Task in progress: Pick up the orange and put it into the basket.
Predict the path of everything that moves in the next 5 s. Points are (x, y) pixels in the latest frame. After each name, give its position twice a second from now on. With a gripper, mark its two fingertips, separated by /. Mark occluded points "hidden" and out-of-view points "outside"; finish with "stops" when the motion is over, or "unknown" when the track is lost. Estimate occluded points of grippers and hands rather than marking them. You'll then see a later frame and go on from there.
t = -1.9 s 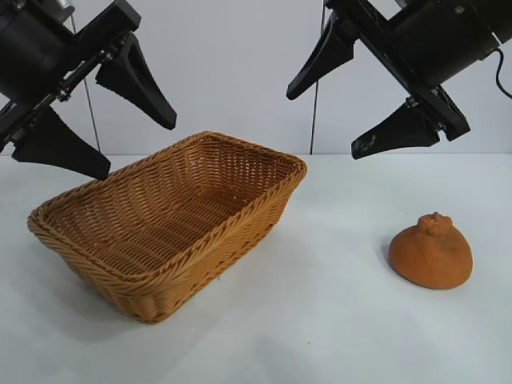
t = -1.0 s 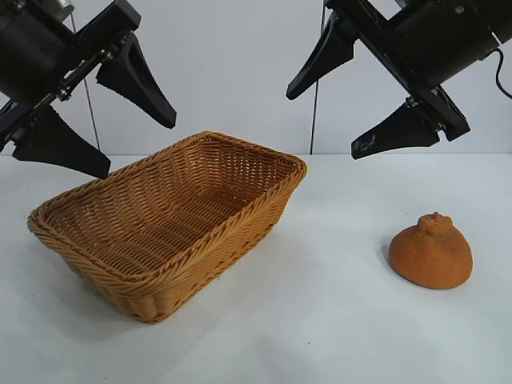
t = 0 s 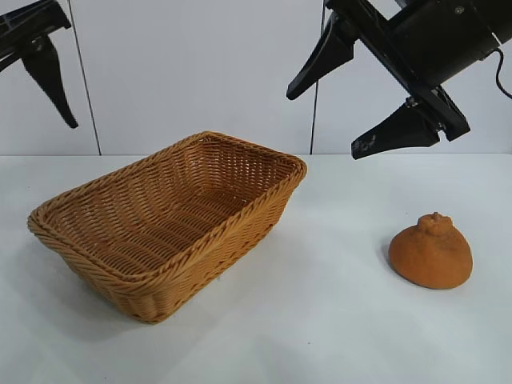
brown wicker basket: (167, 224) (167, 224) (168, 224) (176, 227) (164, 188) (173, 196) (193, 213) (212, 243) (217, 253) stops
left gripper: (75, 126)/(0, 172) (90, 199)/(8, 256) (113, 255)/(46, 308) (90, 266)/(76, 289) (71, 216)/(58, 227) (74, 204)/(56, 207) (91, 211)/(74, 213) (110, 243)/(92, 244) (137, 219)/(76, 236) (66, 169)/(22, 185) (11, 124)/(0, 138)

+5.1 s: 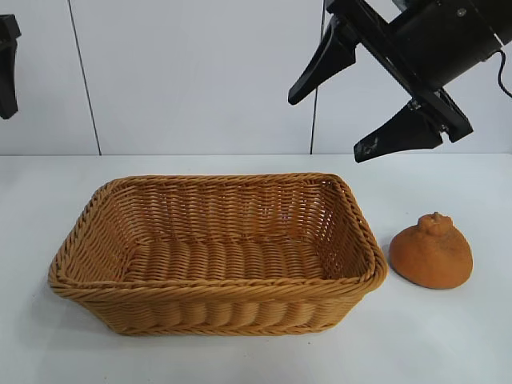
orange with knobby top: (430, 253) (430, 253) (430, 253) (430, 253) (430, 253) (430, 253) (432, 248) (415, 199) (378, 119) (248, 128) (217, 226)
right gripper: (290, 102)/(357, 157) (290, 102)/(357, 158) (291, 103)/(358, 158) (317, 91)/(390, 133) (432, 98)/(510, 122) (407, 209)/(484, 232) (428, 244)/(462, 239) (415, 193)/(443, 187) (375, 114)/(408, 108) (246, 127)/(276, 121) (210, 218)/(245, 213)

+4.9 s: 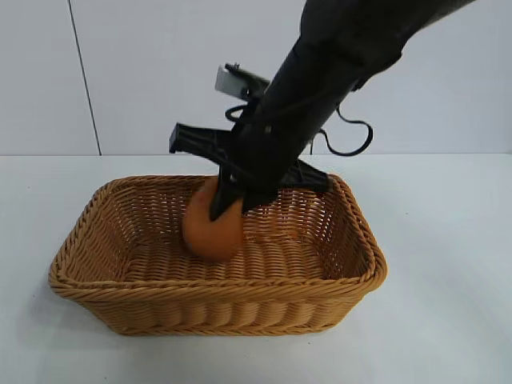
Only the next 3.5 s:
orange with knobby top: (214, 221) (226, 244) (229, 249) stops
right gripper: (213, 219)/(238, 210) (201, 216)/(264, 221) (263, 144)/(332, 142) (418, 115)/(478, 113) (487, 141)/(510, 143) outside outside outside

